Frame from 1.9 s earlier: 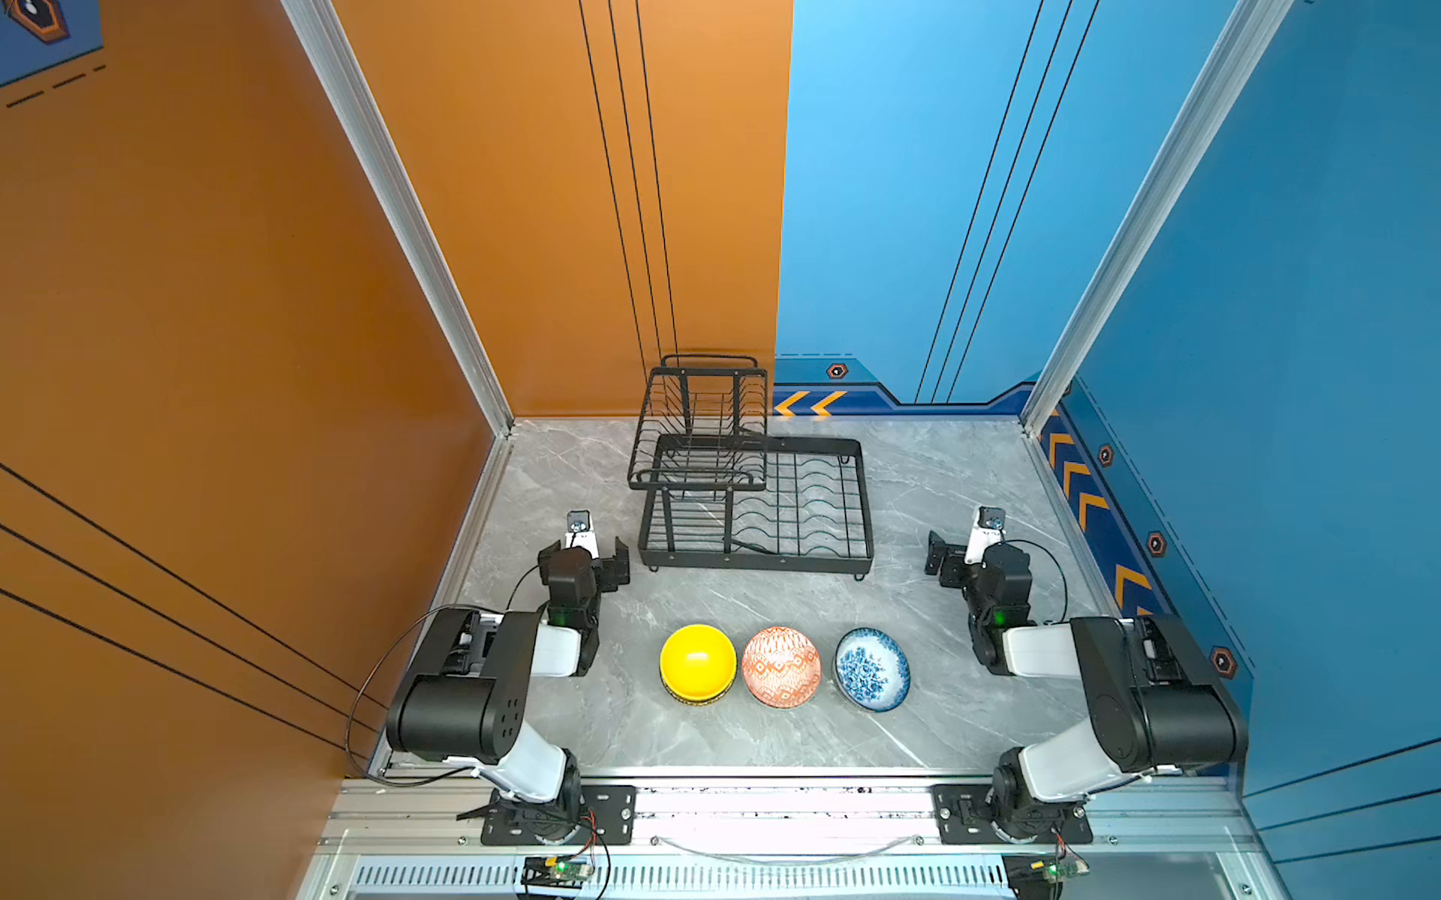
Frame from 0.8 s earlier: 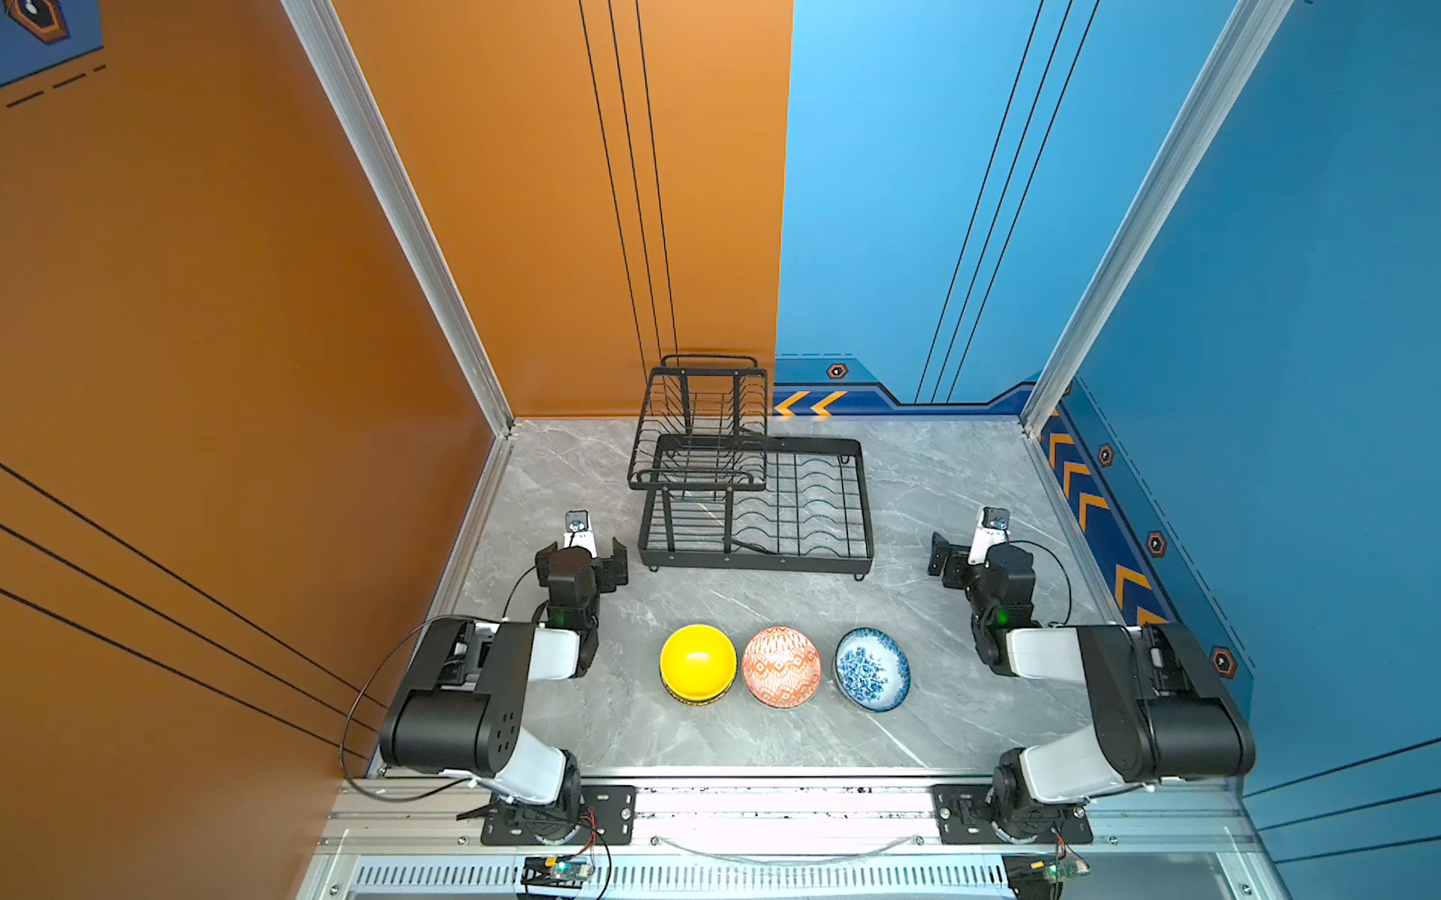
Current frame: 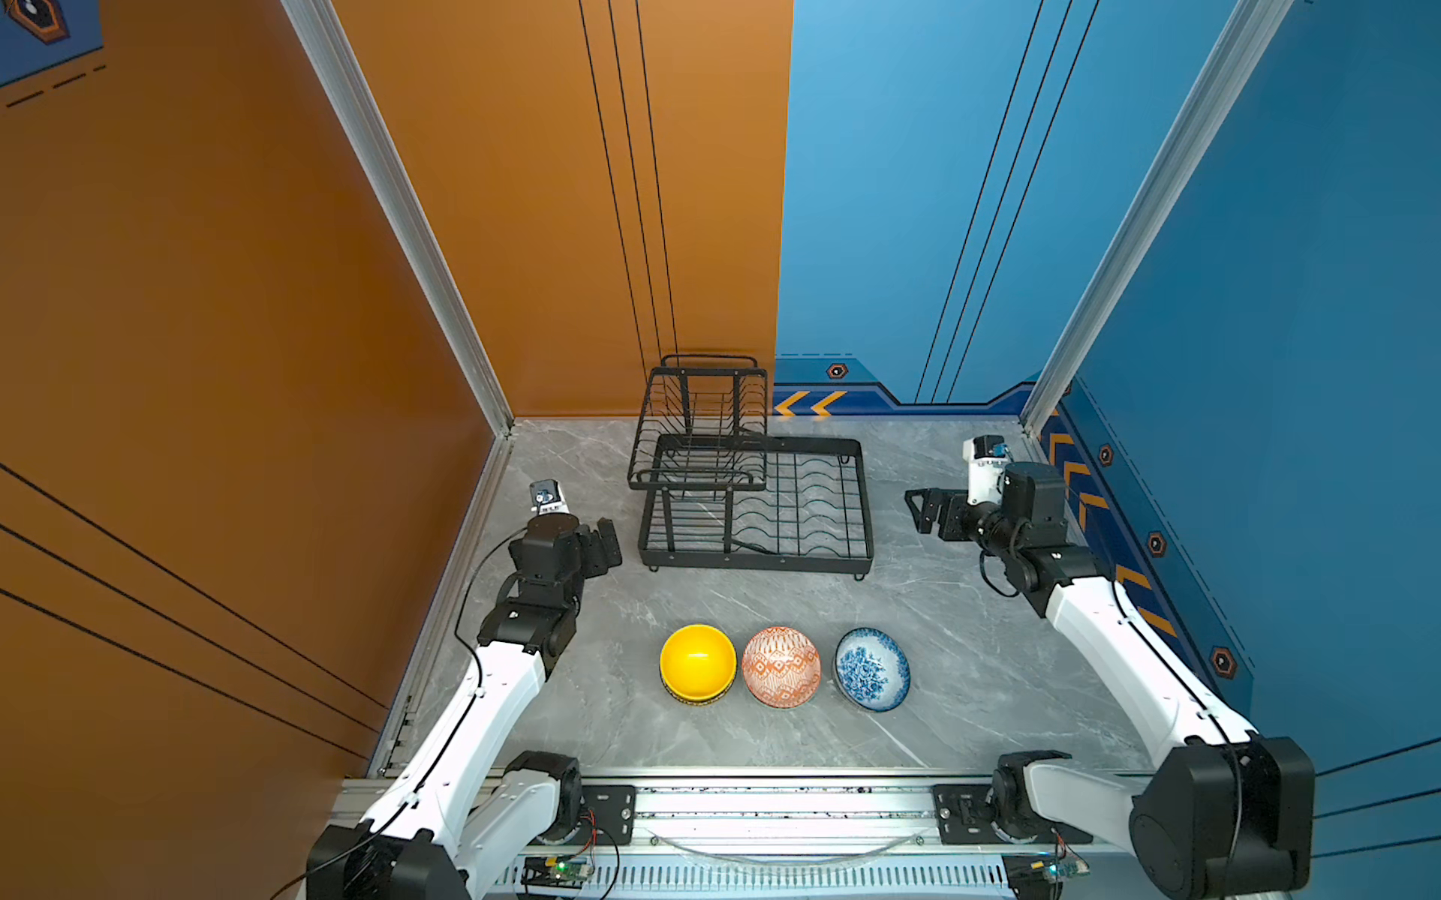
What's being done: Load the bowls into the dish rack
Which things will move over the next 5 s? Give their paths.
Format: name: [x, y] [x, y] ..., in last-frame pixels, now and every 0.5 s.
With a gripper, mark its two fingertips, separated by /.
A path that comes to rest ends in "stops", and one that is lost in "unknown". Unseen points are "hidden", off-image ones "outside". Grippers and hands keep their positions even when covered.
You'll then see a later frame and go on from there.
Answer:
robot's left gripper: [544, 536]/[605, 523] [599, 591]/[655, 581] [641, 630]/[696, 627] [650, 652]/[690, 654] [661, 655]/[671, 656] [662, 656]/[666, 656] [658, 645]/[662, 646] stops
robot's right gripper: [909, 495]/[963, 496] [830, 541]/[876, 522] [815, 553]/[858, 530] [817, 543]/[862, 520] [818, 542]/[864, 519] [819, 545]/[864, 522] [820, 552]/[866, 529] [823, 553]/[869, 530] stops

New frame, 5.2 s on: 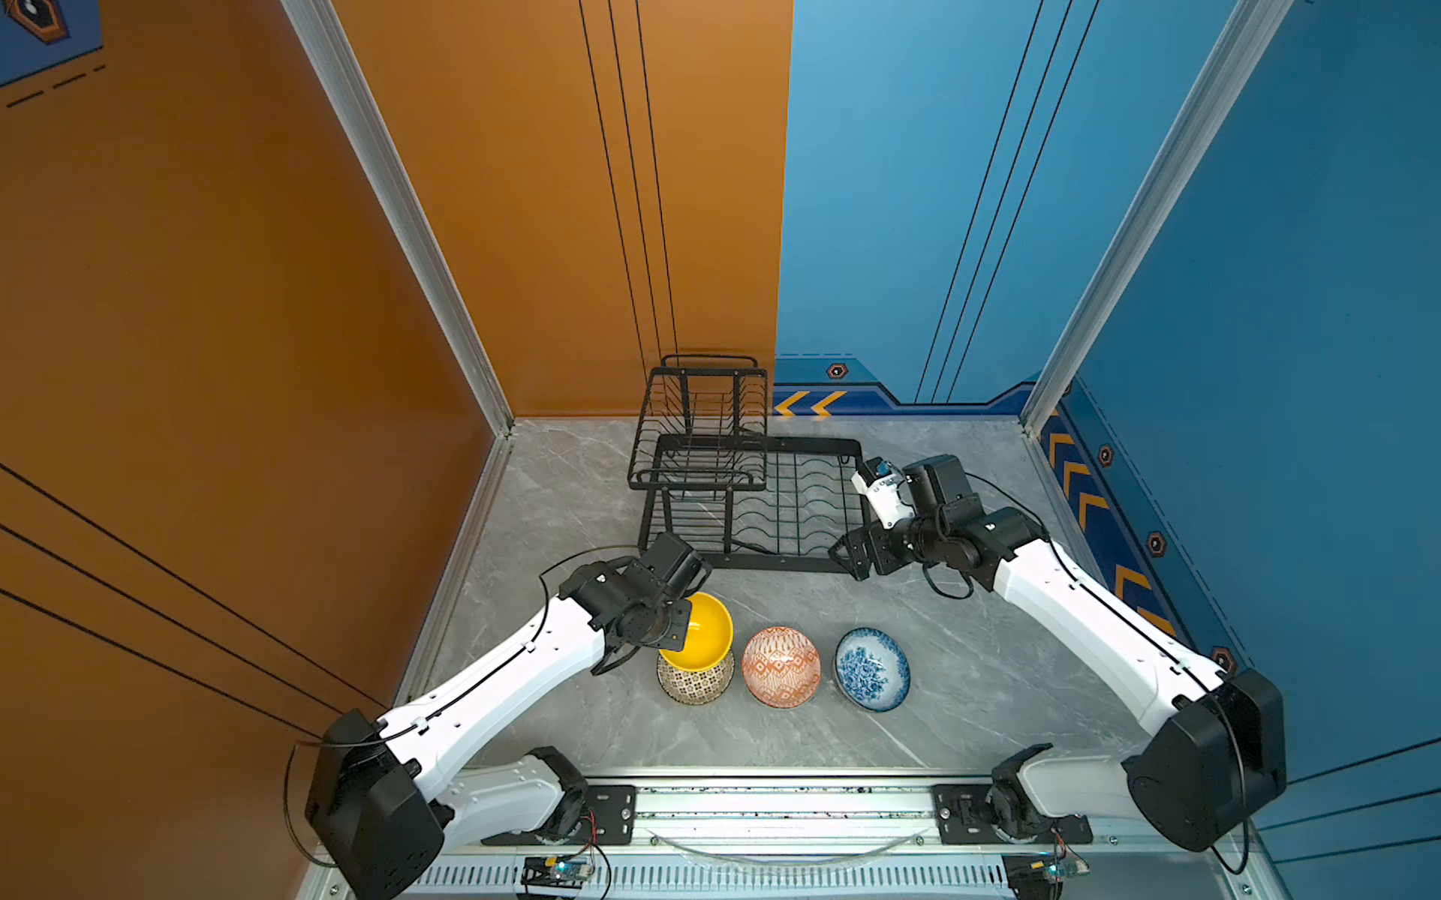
yellow bowl: [696, 632] [720, 574] [758, 555] [777, 542] [793, 536] [809, 525] [811, 514] [804, 501] [796, 484] [784, 469] [772, 462]
robot's left gripper: [660, 623]/[664, 624] [687, 565]/[691, 565] [735, 543]/[738, 543] [752, 527]/[756, 528] [759, 521]/[765, 523] [700, 515]/[756, 530] [678, 526]/[734, 537] [673, 534]/[728, 544] [674, 533]/[729, 546] [672, 526]/[727, 548] [668, 518]/[724, 541]
robot's right gripper: [834, 553]/[880, 531] [816, 534]/[860, 519] [785, 543]/[827, 529] [792, 531]/[815, 527] [809, 529]/[814, 529] [825, 510]/[830, 509] [831, 483]/[835, 479] [819, 474]/[821, 470] [806, 466]/[807, 463] [792, 450]/[793, 447] [780, 442]/[780, 439]

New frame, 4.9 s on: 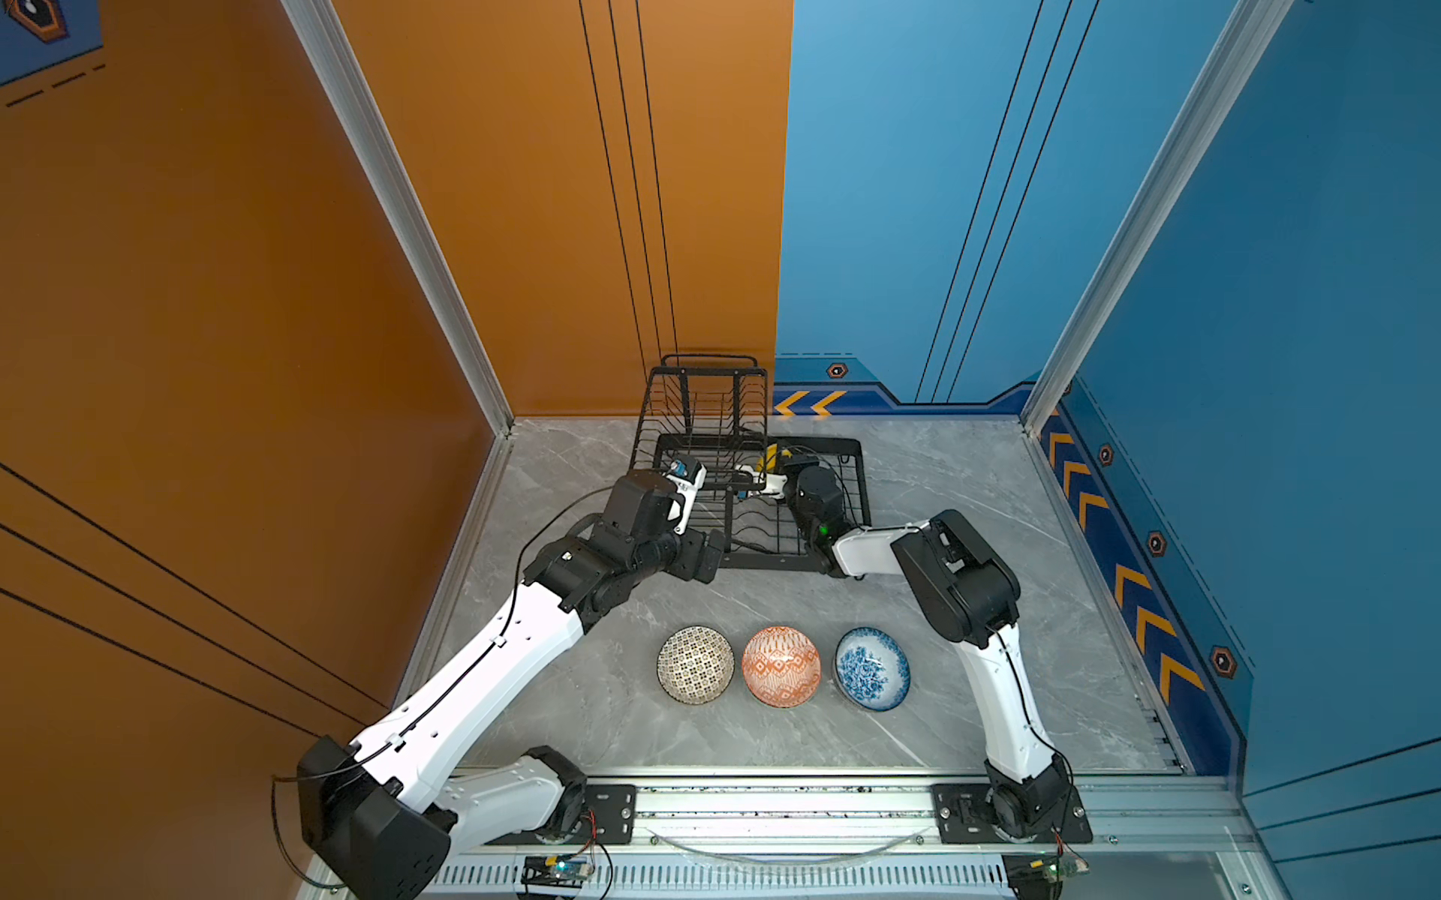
robot's right gripper: [782, 445]/[782, 442] [772, 435]/[773, 432] [764, 438]/[765, 435] [763, 439]/[763, 436] [760, 438]/[761, 435] [757, 445]/[758, 442] [759, 446]/[760, 441] [766, 461]/[771, 441] [774, 474]/[784, 433] [789, 486]/[799, 443] [813, 483]/[829, 439]

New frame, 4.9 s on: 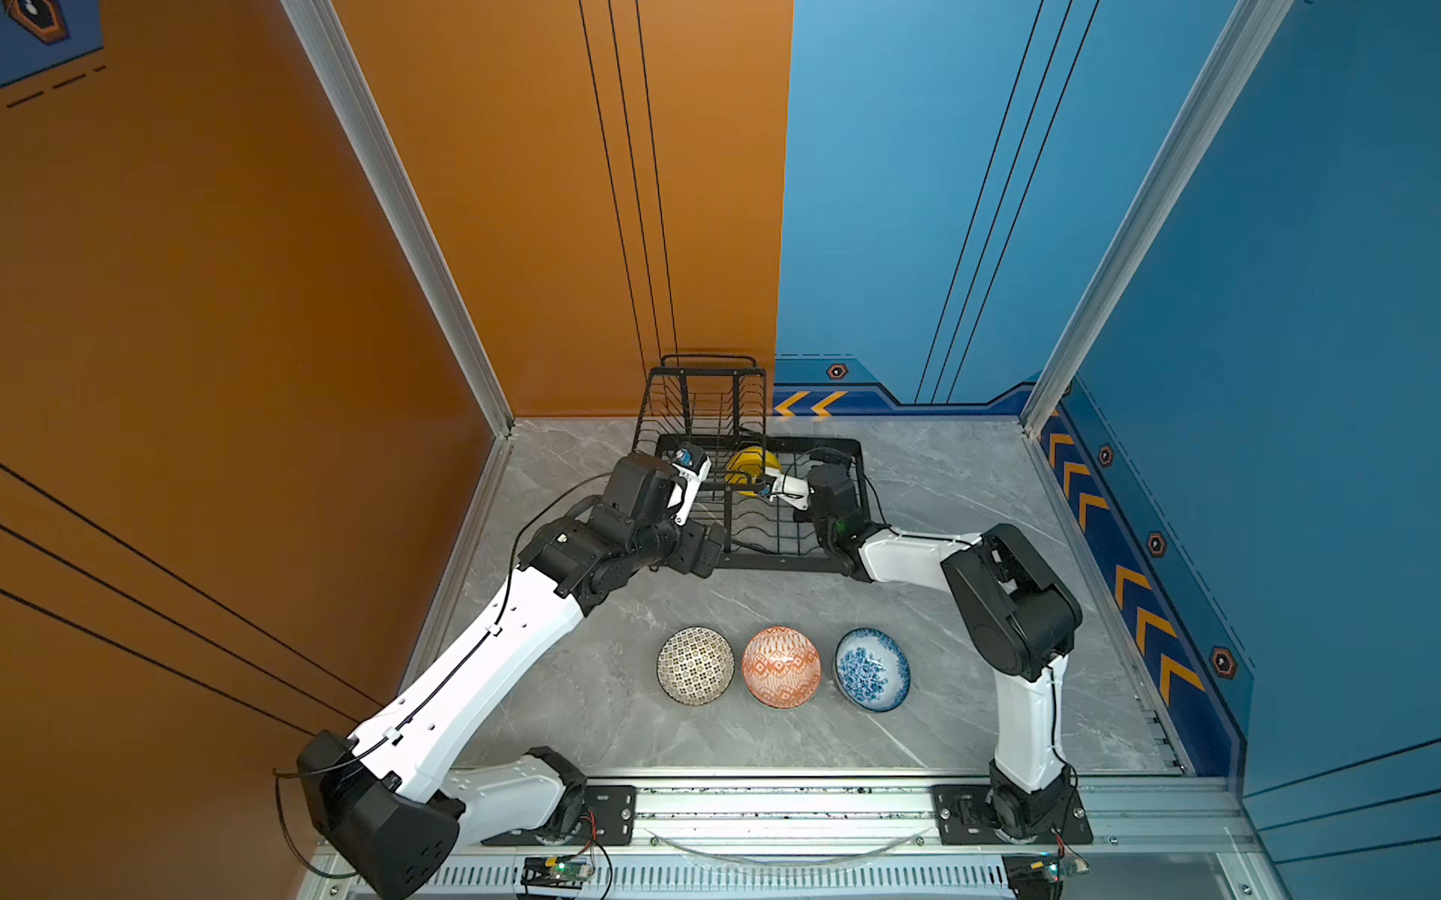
brown and white patterned bowl: [696, 666] [696, 666] [696, 666] [696, 666] [697, 665] [703, 663] [698, 651] [695, 634] stops
robot's left gripper: [669, 510]/[724, 537] [668, 512]/[723, 539] [665, 525]/[720, 550] [640, 585]/[697, 600] [638, 648]/[686, 652] [667, 663]/[685, 664] [670, 651]/[674, 651] [669, 631]/[675, 631] [664, 628]/[688, 627] [669, 633]/[682, 633] [671, 633]/[674, 634]
robot's right gripper: [809, 486]/[822, 443] [838, 476]/[873, 431] [858, 490]/[911, 455] [861, 505]/[915, 475] [855, 509]/[908, 481] stops

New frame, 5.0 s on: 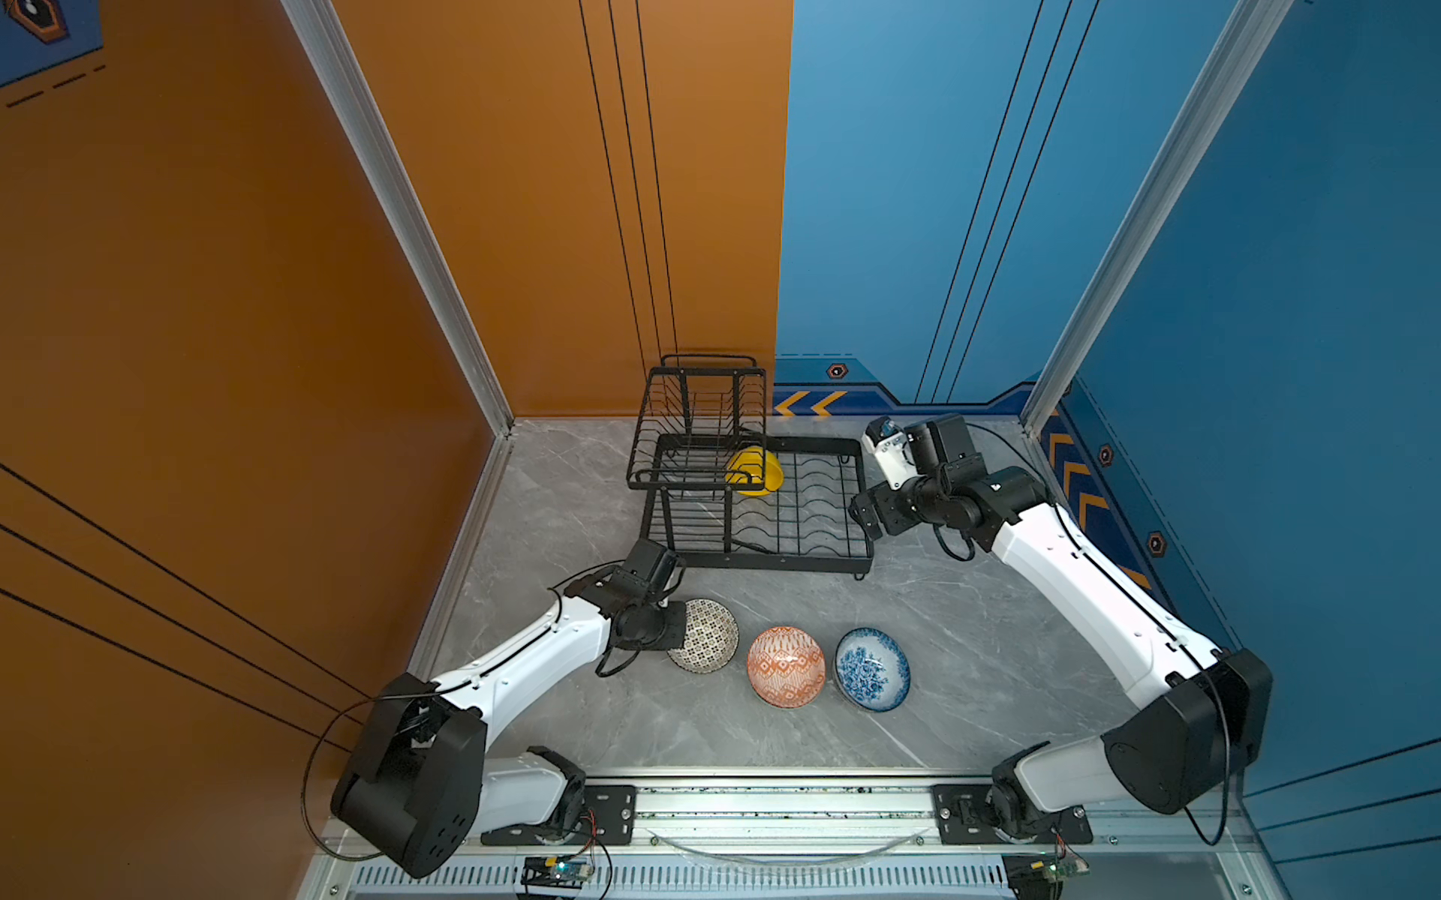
brown and white patterned bowl: [702, 634] [723, 574] [763, 549] [775, 535] [778, 532] [789, 524] [805, 513] [822, 502] [820, 476] [823, 456] [822, 449]
robot's left gripper: [671, 633]/[674, 634] [689, 567]/[692, 567] [731, 534]/[734, 535] [744, 519]/[748, 520] [748, 515]/[751, 516] [752, 510]/[756, 511] [719, 494]/[770, 511] [697, 499]/[755, 517] stops
robot's right gripper: [854, 511]/[906, 484] [832, 517]/[882, 491] [797, 520]/[843, 493] [787, 521]/[822, 507] [790, 519]/[811, 512] [803, 517]/[807, 516] [818, 509]/[821, 508] [840, 481]/[843, 479] [845, 440]/[847, 438] [842, 431]/[844, 430] [838, 421]/[839, 419]

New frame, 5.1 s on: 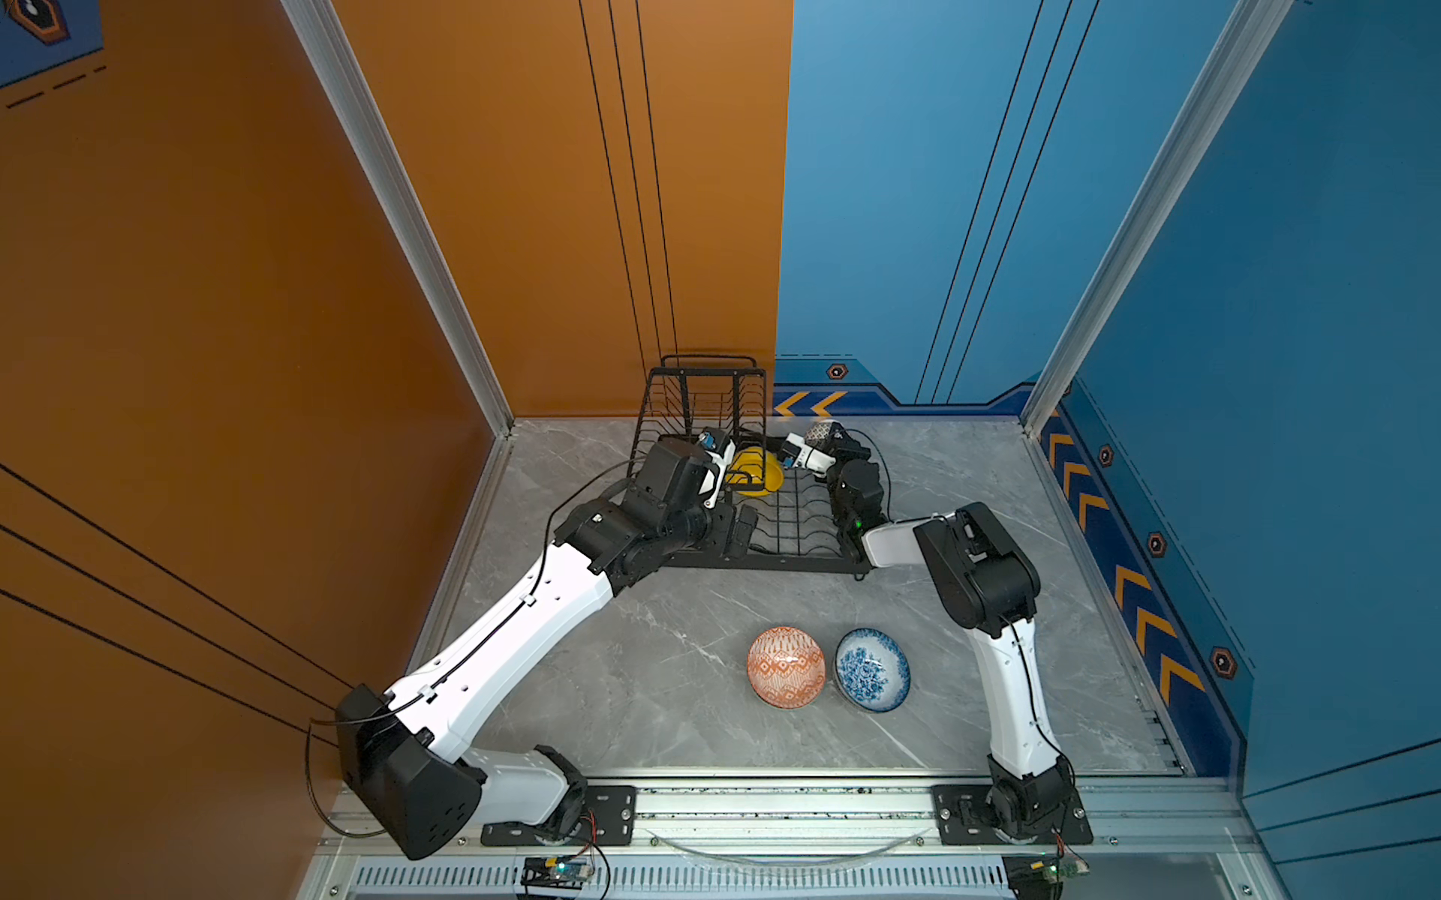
robot's left gripper: [698, 501]/[755, 520] [695, 499]/[752, 519] [694, 499]/[751, 519] [694, 499]/[751, 519] [691, 504]/[748, 524] [691, 506]/[748, 526] [693, 509]/[749, 528] [693, 510]/[749, 529] [682, 521]/[739, 538] [685, 536]/[743, 555] [696, 614]/[753, 634]
robot's right gripper: [835, 424]/[836, 422] [827, 430]/[828, 429] [826, 431]/[826, 429] [825, 439]/[826, 437] [823, 437]/[829, 427] [821, 445]/[843, 409] [825, 441]/[853, 404] [846, 443]/[892, 406] [848, 463]/[904, 430] [859, 488]/[917, 459] [851, 502]/[907, 472]

